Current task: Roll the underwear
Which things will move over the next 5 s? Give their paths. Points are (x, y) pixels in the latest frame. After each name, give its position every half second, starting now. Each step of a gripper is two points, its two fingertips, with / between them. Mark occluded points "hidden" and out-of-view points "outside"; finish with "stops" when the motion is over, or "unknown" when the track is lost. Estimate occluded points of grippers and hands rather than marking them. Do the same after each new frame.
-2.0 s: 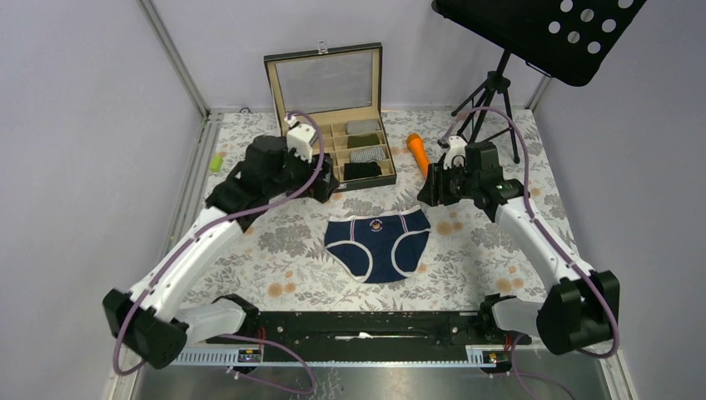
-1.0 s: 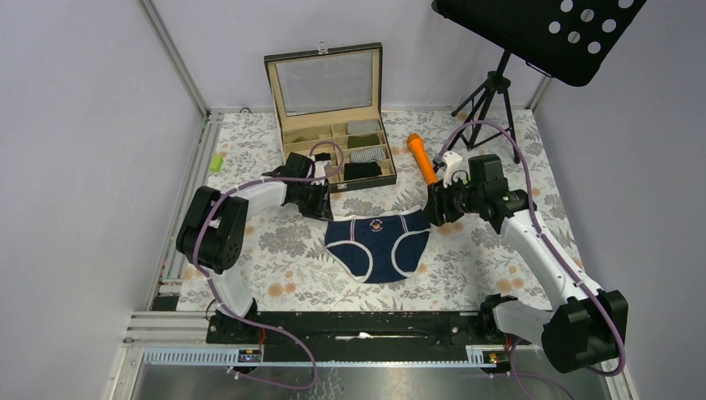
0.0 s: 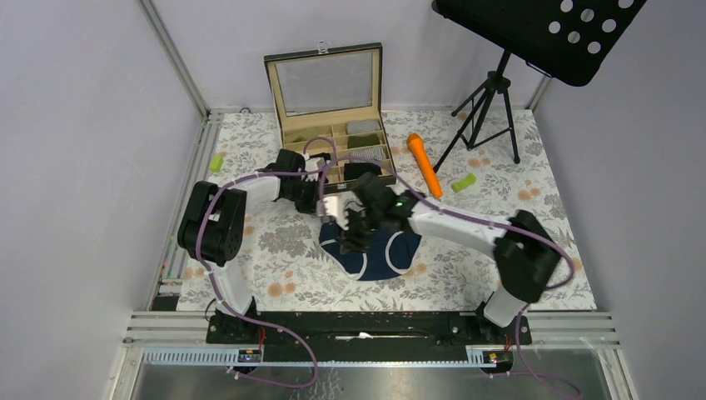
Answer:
navy underwear with white trim: (372, 244) (370, 243) (369, 242) (368, 242) (368, 242) (357, 244) (335, 247) (343, 246) (350, 244) stops
robot's left gripper: (328, 215)/(328, 215) (326, 213)/(326, 213) (325, 212)/(325, 212) (322, 212)/(322, 212) (322, 212)/(322, 212) (319, 212)/(320, 212) (305, 193)/(305, 193) (333, 188)/(333, 188) (364, 194)/(364, 195) stops
robot's right gripper: (341, 252)/(341, 240) (319, 252)/(319, 237) (319, 250)/(319, 241) (314, 247)/(315, 239) (311, 246)/(312, 238) (310, 241)/(310, 241) (286, 235)/(286, 235) (312, 228)/(312, 228) (355, 238)/(355, 238) (366, 243)/(366, 243) (369, 240)/(369, 239)

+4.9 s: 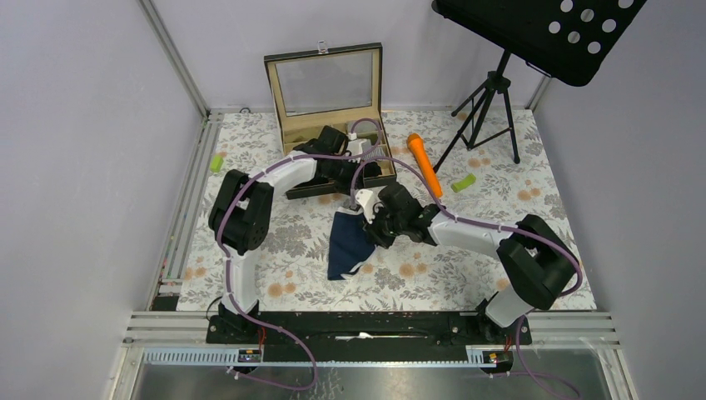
navy underwear with white trim: (353, 243) (355, 242) (356, 242) (358, 241) (359, 240) (359, 238) (360, 238) (360, 237) (361, 237) (364, 237) (367, 237)
robot's left gripper: (366, 198)/(366, 198) (367, 180)/(374, 183) (340, 202)/(347, 206) (341, 221)/(347, 228) (341, 220)/(347, 228) (341, 227)/(346, 235) (347, 246)/(351, 254) (349, 252)/(352, 260) (347, 253)/(349, 261) (347, 230)/(352, 237) (342, 212)/(350, 216)
robot's right gripper: (368, 240)/(368, 240) (383, 242)/(388, 235) (389, 225)/(397, 222) (384, 218)/(389, 217) (379, 205)/(379, 205) (378, 204)/(378, 204) (377, 198)/(382, 196) (380, 226)/(381, 225) (380, 228)/(382, 228) (368, 200)/(372, 200) (379, 213)/(382, 213)

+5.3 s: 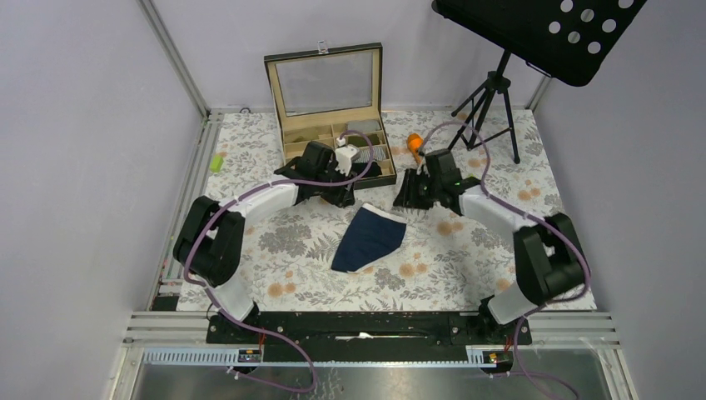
robot's left gripper: (347, 198)/(354, 202) (356, 245)/(357, 249) (343, 252)/(343, 256) (337, 222)/(337, 230) (338, 234)/(340, 237) (339, 211)/(342, 216) (333, 206)/(340, 219) (327, 215)/(336, 225) (322, 214)/(331, 224) (327, 231)/(330, 244) (356, 249)/(354, 261)
robot's right gripper: (394, 203)/(402, 204) (375, 212)/(377, 211) (383, 220)/(383, 220) (377, 207)/(381, 205) (380, 218)/(380, 218) (386, 226)/(386, 226) (386, 225)/(390, 218) (389, 269)/(388, 261) (387, 267)/(385, 259) (386, 257)/(386, 257) (389, 256)/(389, 256)

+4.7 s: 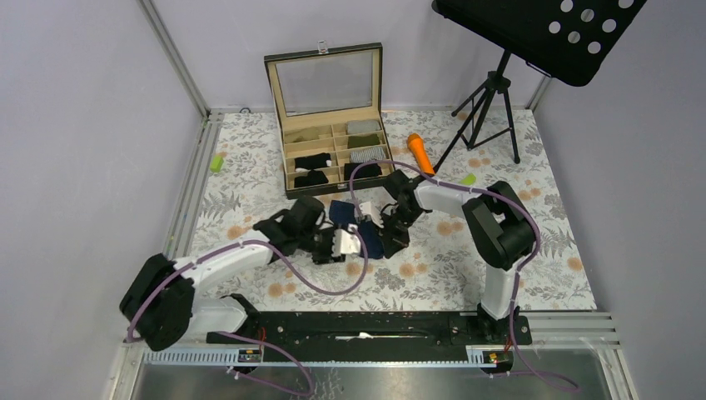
navy underwear with white trim: (361, 230) (363, 230) (363, 230) (365, 230) (374, 228) (377, 224) (375, 218) (371, 215) (371, 214) (371, 216) (375, 225)
robot's left gripper: (344, 246)/(343, 259) (359, 248)/(357, 259) (364, 250)/(363, 255) (362, 251)/(361, 252) (368, 232)/(368, 232) (381, 217)/(380, 218) (379, 210)/(379, 211) (375, 205)/(375, 206) (371, 192)/(374, 203) (356, 200)/(362, 209) (344, 211)/(350, 221)
robot's right gripper: (386, 256)/(386, 256) (389, 256)/(389, 256) (390, 257)/(390, 257) (390, 254)/(390, 254) (397, 248)/(397, 248) (408, 235)/(408, 235) (406, 221)/(406, 221) (403, 215)/(408, 212) (398, 211)/(406, 208) (396, 222)/(399, 221) (388, 250)/(398, 250)

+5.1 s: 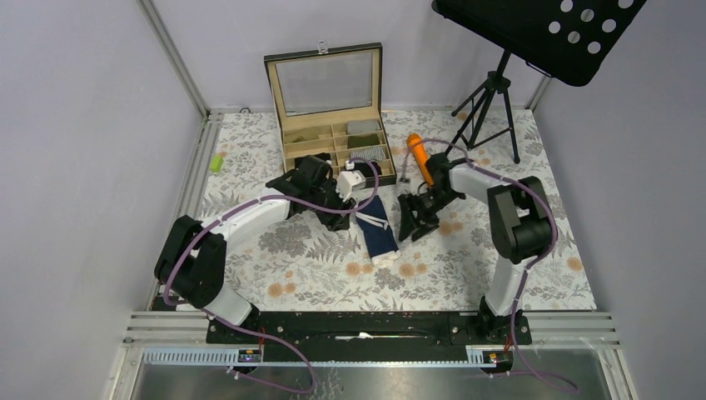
robot's left gripper: (343, 217)/(349, 226) (357, 222)/(361, 229) (374, 214)/(376, 219) (381, 205)/(382, 214) (337, 179)/(346, 192) (319, 199)/(330, 210) (329, 209)/(335, 227) (377, 240)/(377, 258) (381, 240)/(382, 255) (380, 248)/(380, 249) (372, 262)/(372, 263)
robot's right gripper: (399, 240)/(411, 240) (411, 214)/(415, 210) (416, 220)/(420, 214) (410, 244)/(412, 234) (393, 262)/(390, 245) (385, 260)/(383, 254) (383, 246)/(383, 246) (384, 247)/(384, 247) (384, 246)/(384, 246) (385, 249)/(385, 248) (405, 212)/(407, 204)

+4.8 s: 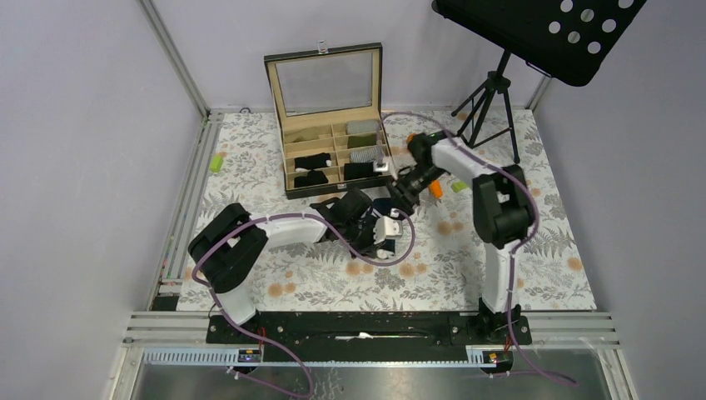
robot's left gripper: (376, 255)/(376, 256) (372, 254)/(372, 255) (374, 253)/(374, 253) (373, 252)/(374, 253) (338, 218)/(343, 225) (344, 213)/(348, 227) (369, 238)/(369, 252) (381, 248)/(380, 258) (379, 238)/(378, 252) (381, 248)/(380, 256) (380, 252)/(379, 262)
robot's right gripper: (391, 225)/(392, 220) (413, 244)/(416, 232) (386, 265)/(383, 251) (380, 254)/(378, 248) (376, 257)/(375, 256) (383, 252)/(383, 251) stops

